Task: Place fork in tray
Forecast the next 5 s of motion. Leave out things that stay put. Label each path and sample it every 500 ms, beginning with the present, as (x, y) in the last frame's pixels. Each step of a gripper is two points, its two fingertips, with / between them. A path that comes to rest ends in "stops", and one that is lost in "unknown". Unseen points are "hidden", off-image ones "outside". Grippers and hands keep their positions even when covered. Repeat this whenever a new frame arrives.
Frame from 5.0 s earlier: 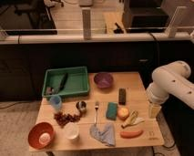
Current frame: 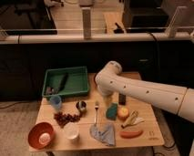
robot's right gripper: (107, 105)/(97, 87) (105, 105)/(96, 89) (103, 105)/(96, 92) (101, 103)/(96, 94) (99, 101)/(96, 95) (99, 101)/(94, 94) (98, 101)/(93, 93) (98, 101)/(92, 93) (96, 99)/(93, 94) (95, 98)/(92, 94) (96, 100)/(90, 93)

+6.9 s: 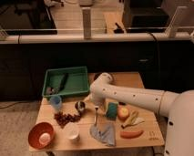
small metal cup: (80, 107) (82, 108) (84, 119) (84, 127) (83, 127) stops
robot's right gripper: (102, 110)/(84, 102) (102, 111)/(86, 103) (103, 112)/(87, 102) (102, 113)/(87, 102) (102, 113)/(87, 104) (101, 112)/(88, 105) (100, 111)/(88, 106) (98, 110)/(88, 107) (94, 108)/(93, 108) (94, 108)/(92, 108) (92, 104)/(91, 103)

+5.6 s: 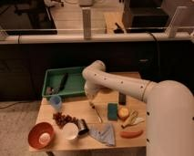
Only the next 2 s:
robot's right gripper: (90, 98)/(88, 98) (101, 101)/(89, 100) (108, 103)/(90, 102) (103, 101)/(85, 104) (101, 102)/(83, 107)

